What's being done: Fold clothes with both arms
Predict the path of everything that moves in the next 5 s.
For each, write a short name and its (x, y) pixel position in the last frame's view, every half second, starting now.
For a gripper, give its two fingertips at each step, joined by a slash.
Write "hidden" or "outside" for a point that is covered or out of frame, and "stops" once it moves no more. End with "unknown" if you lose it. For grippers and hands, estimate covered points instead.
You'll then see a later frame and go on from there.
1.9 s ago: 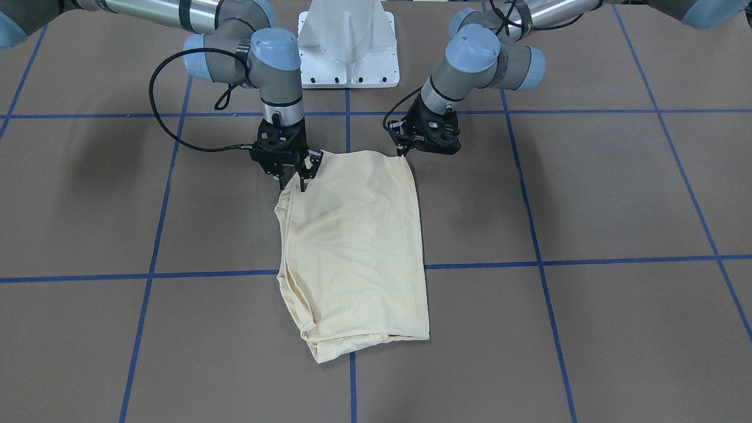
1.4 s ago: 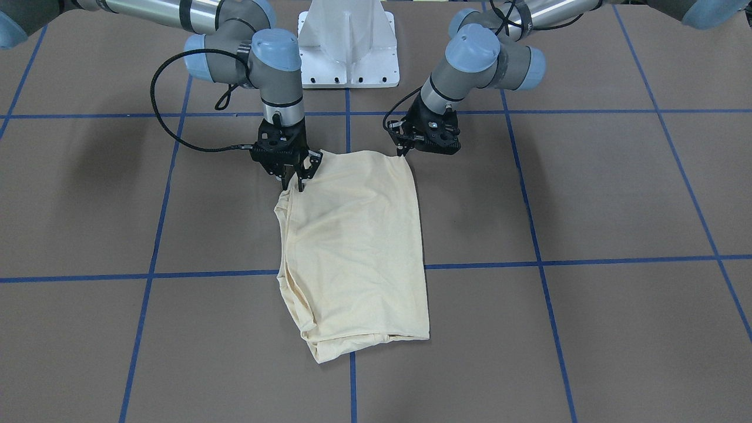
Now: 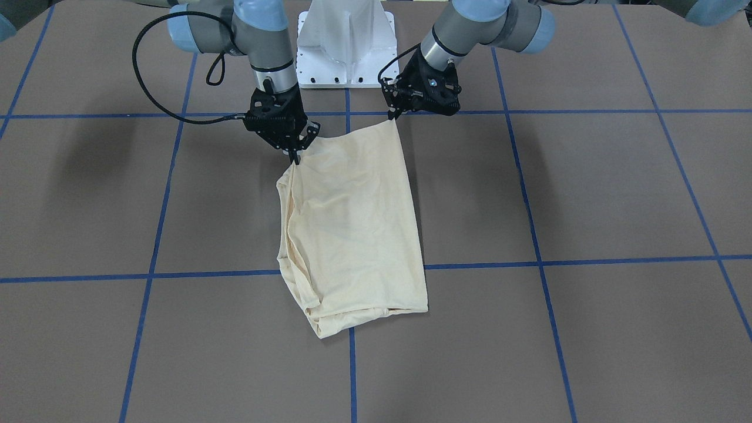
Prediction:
cream shirt: (353, 228) (352, 209) (352, 191) (351, 191) (349, 206) (349, 214) stops
robot's left gripper: (389, 102)/(388, 102) (388, 57)/(387, 57) (393, 95)/(392, 94) (398, 134)/(398, 134) (407, 178)/(407, 178) (414, 206)/(413, 206) (425, 220)/(422, 220) (451, 229)/(419, 224) (465, 231)/(422, 222) stops
robot's right gripper: (296, 150)/(295, 150) (295, 107)/(293, 107) (295, 136)/(294, 136) (297, 179)/(296, 179) (301, 214)/(300, 214) (303, 231)/(302, 230) (303, 238)/(298, 237) (325, 237)/(283, 235) (339, 198)/(296, 196) (335, 189)/(310, 188) (317, 211)/(317, 211)

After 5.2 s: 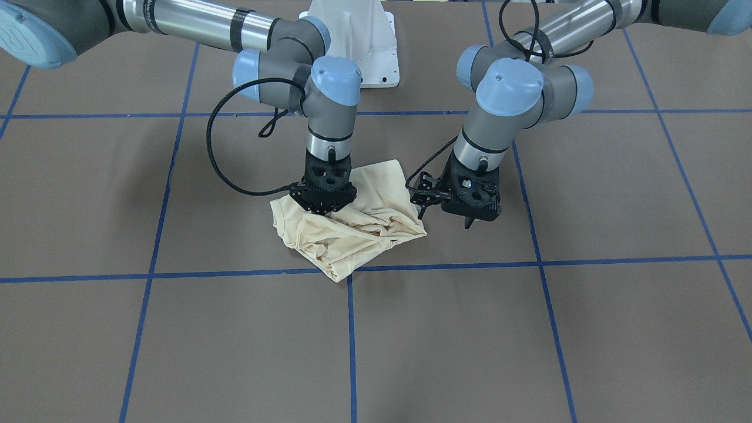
robot's left gripper: (465, 226)/(422, 217) (467, 223)/(424, 213) (467, 221)/(424, 211) (488, 208)/(443, 198) (583, 206)/(529, 191) (746, 196)/(682, 180) outside/(749, 161) outside/(744, 150) outside outside outside
robot's right gripper: (320, 226)/(320, 226) (313, 267)/(313, 267) (313, 285)/(307, 285) (288, 278)/(245, 276) (148, 251)/(88, 256) outside outside outside outside stops

